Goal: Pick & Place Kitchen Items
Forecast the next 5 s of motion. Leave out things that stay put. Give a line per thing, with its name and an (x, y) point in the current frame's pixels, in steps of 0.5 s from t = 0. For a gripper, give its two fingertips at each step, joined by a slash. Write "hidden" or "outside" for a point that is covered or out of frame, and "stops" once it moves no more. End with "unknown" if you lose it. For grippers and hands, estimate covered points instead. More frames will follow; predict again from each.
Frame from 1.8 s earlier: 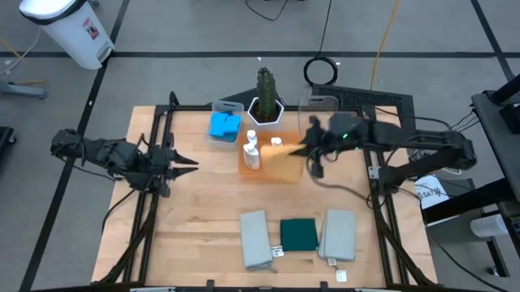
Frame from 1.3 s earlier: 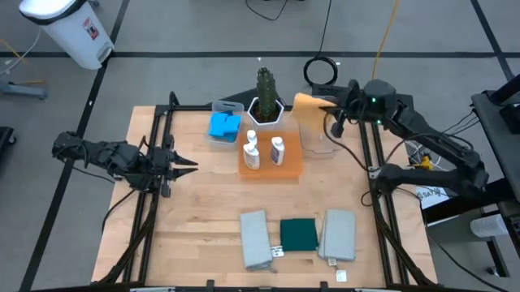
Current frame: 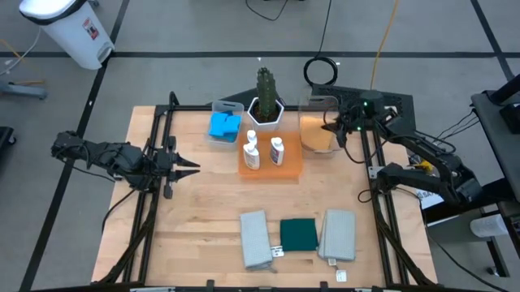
orange sponge: (316, 132) (317, 138) (315, 131) (313, 119) (313, 103) (312, 117) (314, 125) (316, 129) (317, 131) stops
robot's right gripper: (323, 124)/(323, 124) (322, 135)/(322, 135) (323, 124)/(323, 124) (318, 109)/(318, 109) (320, 95)/(320, 95) (317, 112)/(317, 112) (320, 127)/(320, 127) (322, 136)/(324, 133) (322, 131)/(327, 125) (313, 125)/(318, 118) (316, 142)/(316, 142)

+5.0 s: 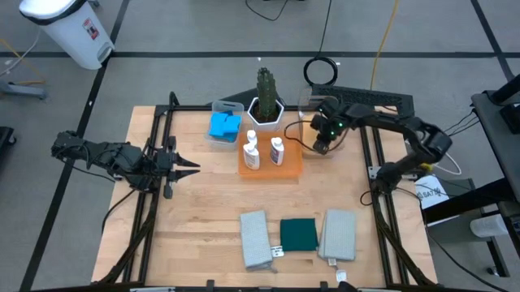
robot's left gripper: (201, 166)/(201, 171) (201, 166)/(201, 171) (201, 166)/(201, 171) (201, 166)/(201, 171) (201, 166)/(201, 171) (222, 188)/(221, 192) (245, 206)/(245, 210) (245, 216)/(244, 228) (248, 216)/(247, 228) (247, 210)/(247, 221) (247, 221)/(245, 231)
robot's right gripper: (316, 142)/(316, 142) (317, 138)/(317, 138) (311, 136)/(311, 135) (297, 187)/(297, 187) (315, 180)/(315, 180) stops

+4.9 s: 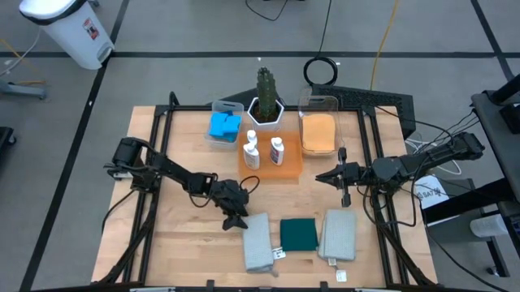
gray sponge pad: (258, 243) (257, 240) (256, 237) (265, 205) (266, 203) (266, 203) (267, 203) (266, 203) (276, 183) (293, 150) (311, 118)
robot's left gripper: (247, 221)/(246, 231) (246, 222)/(246, 227) (248, 219)/(248, 220) (258, 194)/(258, 195) (259, 192)/(259, 193) (259, 193)/(259, 193) (259, 193)/(259, 194) (263, 193)/(263, 195) (256, 192)/(256, 194) (256, 190)/(255, 192) (255, 186)/(255, 188)
robot's right gripper: (316, 177)/(316, 177) (316, 177)/(316, 177) (316, 177)/(316, 177) (307, 179)/(307, 179) (285, 192)/(286, 174) (269, 198)/(268, 182) (268, 195)/(268, 186) (270, 202)/(270, 201) (287, 196)/(287, 196) (303, 167)/(303, 167) (322, 109)/(322, 109)

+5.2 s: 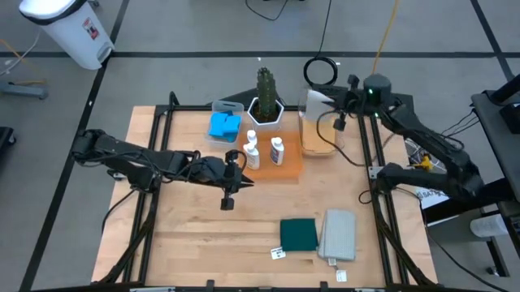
gray sponge pad: (318, 105) (315, 99) (317, 103) (319, 115) (320, 126) (320, 129) (320, 131) (318, 134) stops
robot's right gripper: (323, 99)/(323, 99) (319, 85)/(319, 85) (321, 96)/(321, 96) (323, 110)/(323, 110) (324, 130)/(324, 130) (323, 137)/(323, 137) (321, 141)/(324, 134) (322, 140)/(328, 133) (318, 137)/(320, 135) (318, 123)/(318, 122) (316, 145)/(316, 145)

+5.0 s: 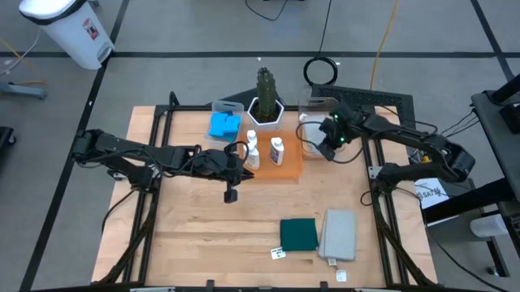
robot's left gripper: (254, 174)/(254, 176) (254, 174)/(254, 176) (254, 174)/(254, 176) (254, 174)/(254, 176) (254, 174)/(254, 176) (254, 174)/(254, 176) (253, 176)/(253, 178) (223, 169)/(223, 171) (203, 166)/(202, 168) (202, 169)/(202, 171) (203, 165)/(203, 167)
robot's right gripper: (317, 146)/(317, 146) (316, 150)/(316, 150) (316, 141)/(316, 141) (317, 132)/(317, 132) (315, 130)/(315, 130) (306, 140)/(306, 140) (299, 190)/(299, 190) stops

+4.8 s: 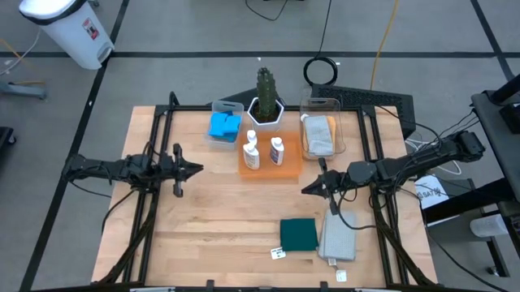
dark green scouring pad: (299, 234) (299, 234) (299, 234) (298, 234) (292, 229) (289, 228) (289, 229) (289, 229) (288, 227) (286, 225) (284, 215)
robot's right gripper: (302, 191)/(302, 191) (300, 191)/(300, 190) (292, 232)/(287, 217) (294, 248)/(293, 237) (289, 241)/(289, 233) (280, 235)/(280, 224) (288, 222)/(290, 210) (291, 226)/(293, 217) (292, 223)/(292, 222) (289, 220)/(289, 220) (289, 194)/(289, 194)

